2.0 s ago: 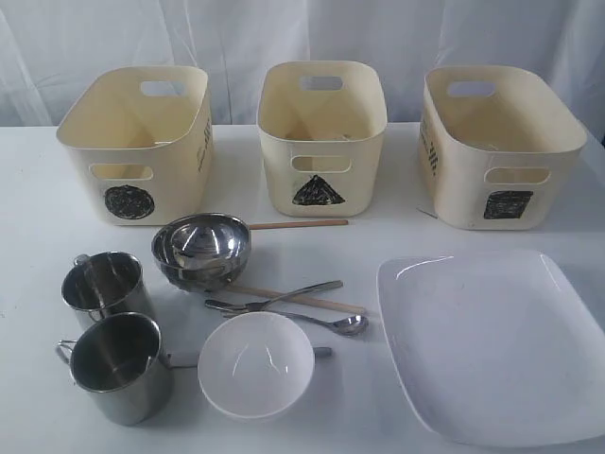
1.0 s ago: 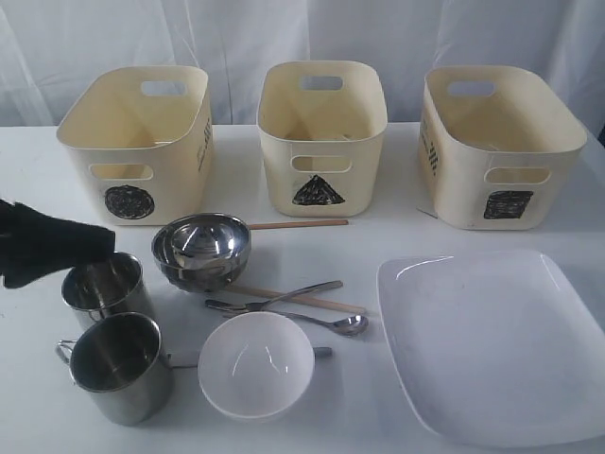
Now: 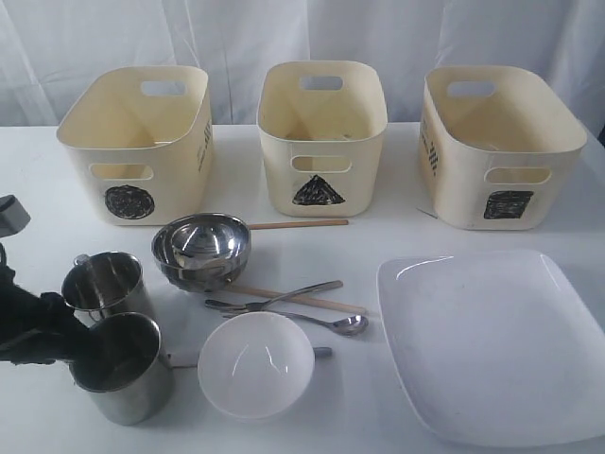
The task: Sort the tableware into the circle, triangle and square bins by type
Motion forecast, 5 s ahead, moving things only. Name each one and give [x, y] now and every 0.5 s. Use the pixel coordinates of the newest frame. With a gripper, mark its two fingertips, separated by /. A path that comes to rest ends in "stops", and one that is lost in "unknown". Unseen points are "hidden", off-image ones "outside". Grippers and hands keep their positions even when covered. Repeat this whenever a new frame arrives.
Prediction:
steel mug: [120, 368] [118, 382] [117, 397] [115, 351] [121, 134] [132, 99] [144, 145] [154, 140] stops
robot's left gripper: [52, 300]/[101, 297] [75, 323]/[104, 318] [82, 337]/[107, 332] [93, 379]/[100, 378] outside [119, 28]/[125, 30] outside [49, 82]/[53, 82] [53, 216]/[57, 216] [36, 212]/[88, 206] [57, 247]/[112, 236]

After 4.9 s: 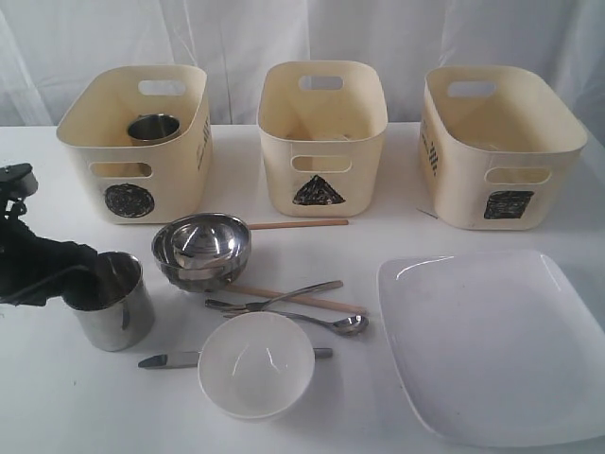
steel mug: [108, 300] [101, 309] [105, 213] [110, 118] [108, 84] [118, 111] [129, 149] [134, 173] [134, 173] hidden hidden
steel bowl: [201, 252] [201, 252] [201, 252] [201, 252] [201, 252] [201, 252] [201, 252] [201, 252] [201, 252] [201, 252] [196, 279]
robot's left gripper: [54, 240]/[109, 229] [85, 259]/[94, 258] outside outside outside outside outside [20, 50]/[24, 49] [170, 159]/[181, 158] [167, 209]/[215, 203] [188, 240]/[200, 238]

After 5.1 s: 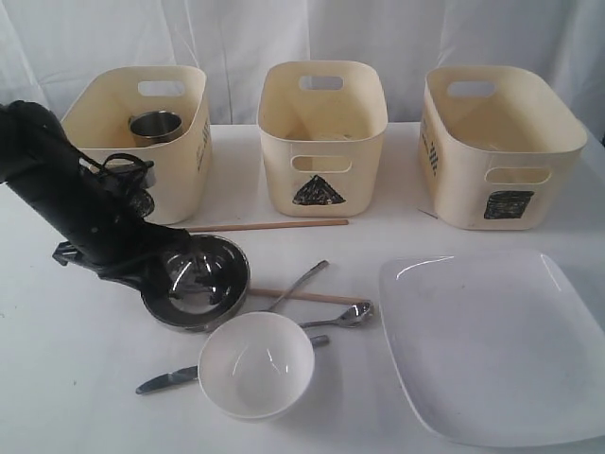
steel bowl: [196, 283] [133, 109] [122, 87] [130, 104] [151, 107] stops
white bowl: [256, 366] [256, 366] [256, 366] [256, 366] [256, 366] [256, 366] [253, 366] [244, 367] [196, 176] [103, 35] [127, 103]
robot's left gripper: [186, 237]/[198, 235] [106, 24]/[121, 24] outside outside [77, 52]/[91, 53] [193, 228]/[196, 227] [213, 243]/[247, 249] [233, 302]/[262, 313] [230, 172]/[236, 175] outside [102, 7]/[110, 9]

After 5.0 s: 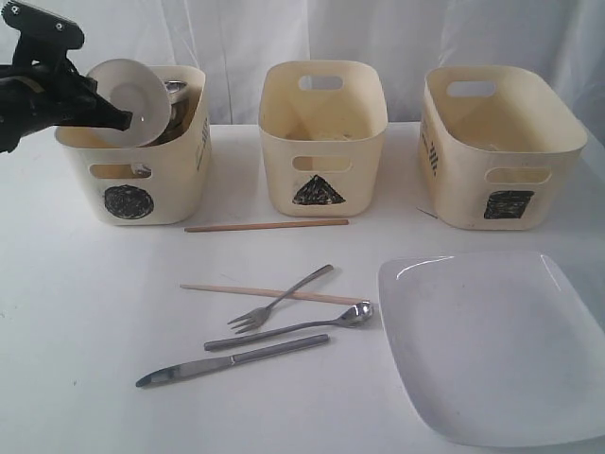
white bowl: [127, 103] [104, 131] stops
robot's left gripper: [102, 7]/[110, 9] outside/[129, 2] outside outside outside outside outside outside outside outside outside

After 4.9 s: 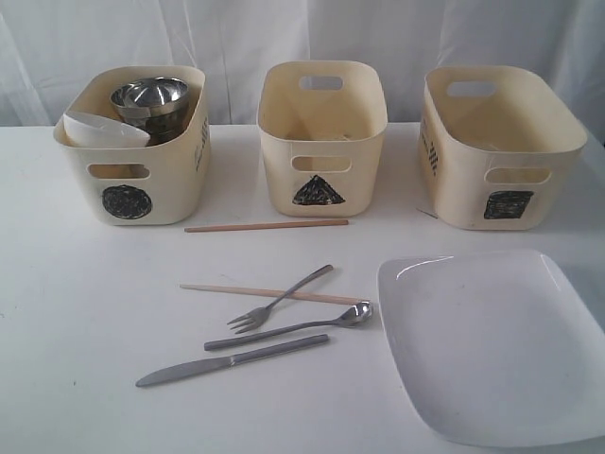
steel fork: [278, 301] [278, 301] [278, 301] [278, 301] [278, 301] [278, 301] [278, 301] [287, 305] [291, 305] [294, 310] [298, 305]
long steel spoon: [295, 327] [295, 327] [295, 327] [295, 327] [295, 327] [295, 327] [295, 327] [300, 343] stops
wooden chopstick: [276, 294] [276, 294] [276, 294] [276, 294] [276, 294] [276, 294] [276, 294] [284, 302] [288, 303] [293, 298] [294, 298]
robot's right gripper: outside outside outside outside [324, 289]/[324, 285] [283, 291]/[288, 251] [281, 310]/[294, 273] [295, 314]/[297, 307] [295, 313]/[299, 301] [302, 315]/[305, 302] [308, 313]/[309, 313]

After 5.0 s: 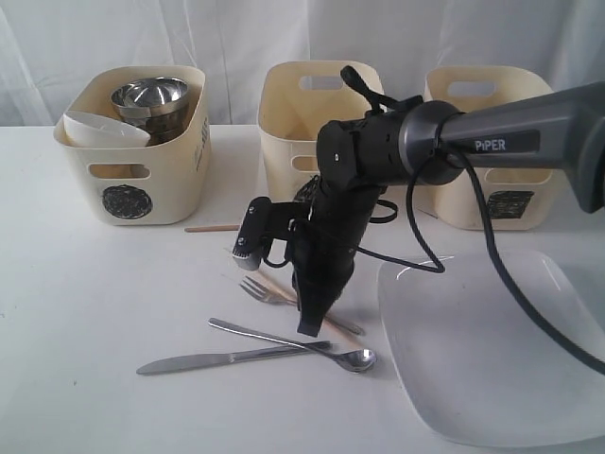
steel fork: [298, 305] [295, 306] [295, 307] [291, 304] [268, 217] hidden [320, 87] [316, 163] [316, 163] hidden hidden
robot's right gripper: [308, 313]/[309, 313] [306, 308]/[309, 299] [309, 324]/[313, 310] [308, 312]/[310, 307] [286, 230]/[288, 225] [275, 16]/[281, 13] [320, 87]/[334, 81] [310, 75]/[337, 64] [302, 303]/[318, 278] [295, 342]/[311, 316] [292, 342]/[313, 308]

